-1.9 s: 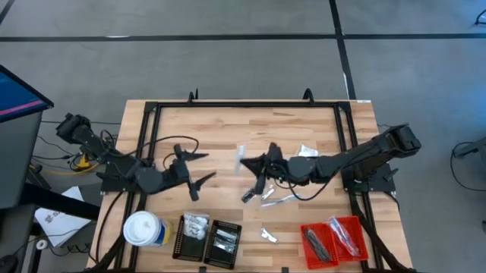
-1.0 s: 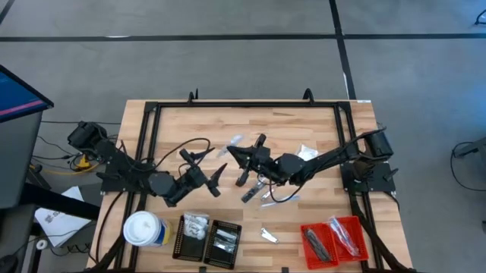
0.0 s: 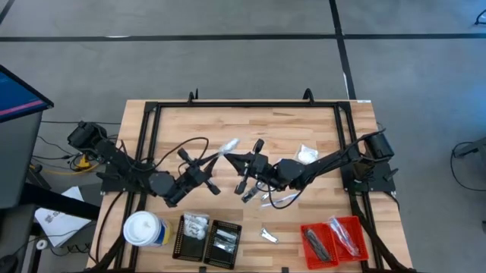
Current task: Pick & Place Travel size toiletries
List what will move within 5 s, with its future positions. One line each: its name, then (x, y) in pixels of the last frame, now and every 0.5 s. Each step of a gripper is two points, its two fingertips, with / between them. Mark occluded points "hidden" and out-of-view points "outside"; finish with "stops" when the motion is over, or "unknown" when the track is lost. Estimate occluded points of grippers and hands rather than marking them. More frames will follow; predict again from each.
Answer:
clear bag of cotton balls: (228, 148) (226, 151) (205, 177) (188, 240) (204, 256) (194, 243) (195, 230) stops
robot's left gripper: (219, 153)/(220, 154) (216, 158)/(216, 158) (193, 181)/(193, 181) (175, 233)/(175, 233) (198, 253)/(198, 253) (189, 241)/(189, 241) (188, 229)/(188, 229) (188, 226)/(188, 234) (194, 218)/(193, 231) (212, 211)/(211, 223) (237, 181)/(238, 190)
robot's right gripper: (225, 154)/(225, 154) (225, 160)/(227, 155) (236, 176)/(242, 158) (239, 175)/(245, 157) (239, 175)/(244, 157) (239, 175)/(244, 157) (239, 174)/(244, 157) (239, 175)/(244, 157) (248, 177)/(252, 160) (293, 157)/(302, 147) (290, 152)/(301, 143)

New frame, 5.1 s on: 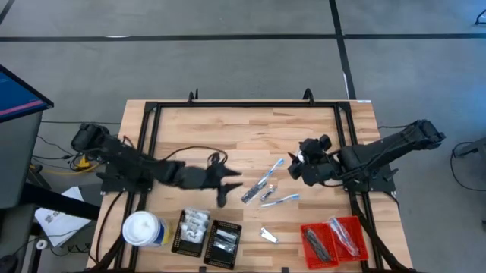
wrapped blue toothbrush: (270, 172) (270, 172) (271, 172) (270, 168) (261, 165) (252, 163) (245, 165) (241, 177) (238, 188) (239, 189) (245, 184)
robot's left gripper: (241, 175)/(243, 184) (263, 163)/(266, 171) (265, 168)/(269, 178) (263, 164)/(266, 174) (264, 171)/(265, 172) (262, 168)/(262, 169) (233, 171)/(233, 172) (229, 182)/(229, 183) (227, 198)/(226, 199) (240, 193)/(240, 194) (242, 186)/(242, 187)
robot's right gripper: (289, 153)/(299, 144) (287, 166)/(295, 155) (288, 173)/(295, 161) (287, 170)/(295, 158) (287, 170)/(295, 158) (281, 174)/(289, 161) (267, 179)/(274, 164) (249, 200)/(255, 182) (246, 203)/(247, 184) (244, 201)/(244, 183) (243, 198)/(244, 180)

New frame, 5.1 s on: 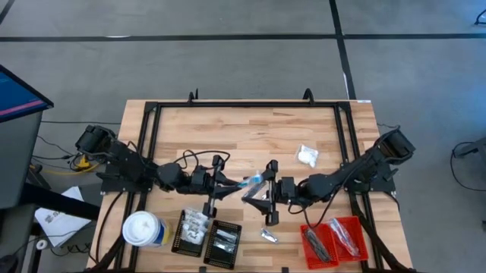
wrapped blue toothbrush: (246, 183) (248, 182) (270, 188) (293, 194) (316, 202) (337, 219) (344, 231) (342, 236) (342, 238) (341, 240) (338, 243)
robot's left gripper: (242, 186)/(242, 187) (242, 186)/(242, 187) (243, 187)/(242, 189) (233, 180)/(232, 197) stops
robot's right gripper: (242, 197)/(243, 178) (242, 191)/(243, 180) (242, 187)/(242, 186) (269, 191)/(269, 190) (308, 209)/(308, 208) (330, 230)/(330, 230) (351, 233)/(351, 233) (344, 237)/(344, 236) (346, 241)/(348, 240) (345, 244)/(355, 236) (334, 233)/(346, 221)

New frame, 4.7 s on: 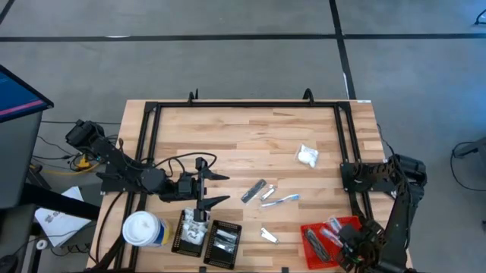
robot's left gripper: (230, 179)/(230, 196) (231, 180)/(231, 197) (233, 179)/(233, 196) (233, 178)/(233, 194) (233, 178)/(233, 194) (233, 178)/(233, 194) (233, 177)/(234, 194) (233, 177)/(234, 194) (241, 176)/(242, 190) (244, 190)/(244, 191) (247, 191)/(247, 191)
robot's right gripper: (345, 245)/(356, 233) (321, 227)/(332, 214) (316, 227)/(325, 213) (314, 241)/(322, 227) (324, 235)/(335, 223) (336, 229)/(348, 219) (333, 227)/(346, 217) (312, 210)/(323, 197) (300, 174)/(312, 160) (285, 159)/(299, 146) (252, 205)/(257, 185)

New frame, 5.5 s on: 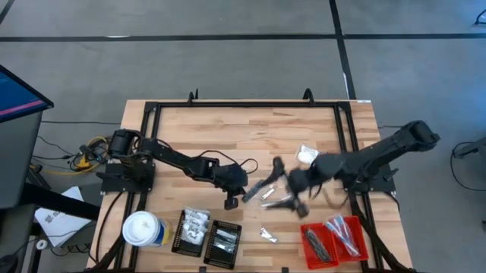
robot's left gripper: (245, 193)/(245, 193) (247, 196)/(247, 196) (245, 193)/(245, 193) (243, 190)/(243, 190) (240, 186)/(240, 186) (241, 189)/(241, 189) (240, 191)/(240, 191) (236, 188)/(236, 188) (234, 189)/(234, 189) (235, 189)/(235, 189) (234, 177)/(234, 177)
robot's right gripper: (264, 209)/(256, 190) (273, 187)/(265, 170) (260, 177)/(260, 163) (260, 188)/(260, 174) (259, 189)/(260, 175) (258, 191)/(259, 178) (258, 189)/(259, 175) (258, 193)/(257, 179) (254, 193)/(253, 179) (255, 190)/(255, 186) (256, 185)/(256, 185)

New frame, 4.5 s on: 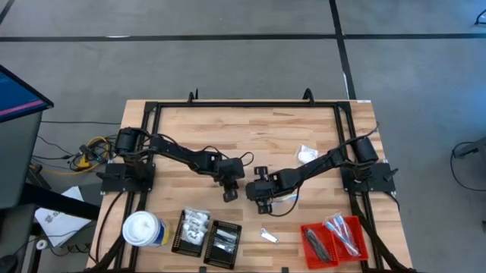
wrapped black comb: hidden (248, 184) (283, 215) (314, 239) (315, 241) (316, 243) stops
robot's left gripper: (235, 189)/(235, 189) (234, 177)/(234, 177) (218, 162)/(219, 162) (226, 162)/(226, 162) (227, 161)/(227, 161) (229, 162)/(229, 162) (251, 181)/(251, 182) (263, 185)/(262, 195) (261, 189)/(260, 196) (264, 194)/(263, 202) (264, 191)/(265, 199)
robot's right gripper: (255, 190)/(255, 186) (256, 185)/(256, 185) (291, 222)/(291, 222) (321, 249)/(321, 249) (321, 251)/(323, 249) (316, 249)/(321, 243) (302, 242)/(306, 233) (298, 234)/(300, 225) (286, 213)/(289, 206) (278, 249)/(277, 240) (281, 271)/(275, 264)

